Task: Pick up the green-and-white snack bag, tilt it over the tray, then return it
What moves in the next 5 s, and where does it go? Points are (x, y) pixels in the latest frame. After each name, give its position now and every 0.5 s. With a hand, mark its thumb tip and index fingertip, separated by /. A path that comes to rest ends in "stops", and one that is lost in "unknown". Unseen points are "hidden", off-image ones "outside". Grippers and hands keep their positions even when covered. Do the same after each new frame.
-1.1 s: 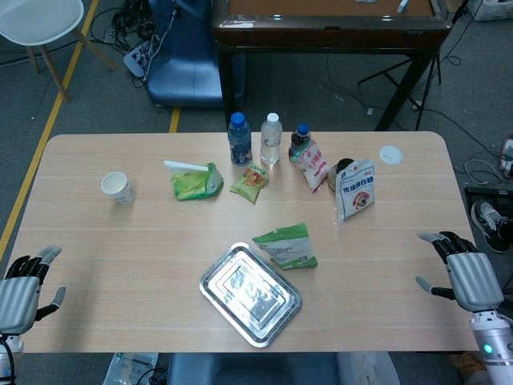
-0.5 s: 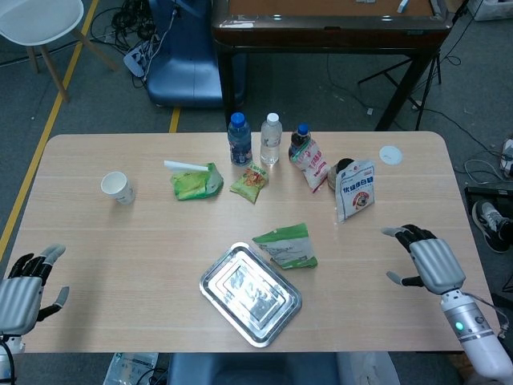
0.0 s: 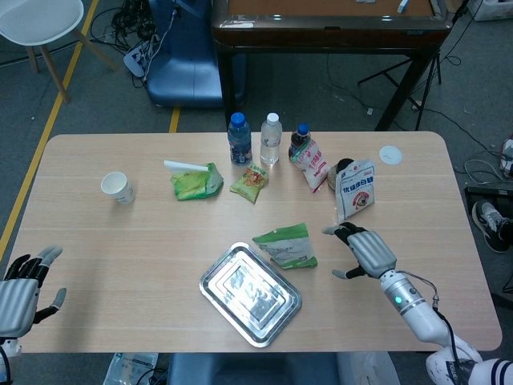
green-and-white snack bag: (289, 246) (288, 246) (285, 247) (282, 252) (268, 254) (258, 258) (259, 259) (268, 256) (281, 250) (289, 249) (292, 250)
right robot hand: (333, 272)/(323, 231) (308, 268)/(304, 232) (298, 264)/(299, 237) (293, 259)/(291, 238) (280, 258)/(271, 241) (266, 261)/(251, 251) (266, 262)/(251, 252) (277, 258)/(264, 246) (293, 257)/(289, 236) (298, 259)/(300, 235) (298, 263)/(297, 233)

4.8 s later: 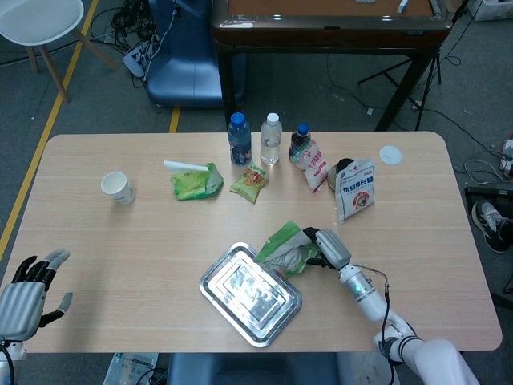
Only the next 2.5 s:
green-and-white snack bag: (289, 249) (297, 250) stops
right robot hand: (298, 261)/(299, 233) (298, 267)/(295, 233) (318, 269)/(321, 234) (344, 268)/(344, 238) (384, 270)/(383, 241) (419, 274)/(421, 242)

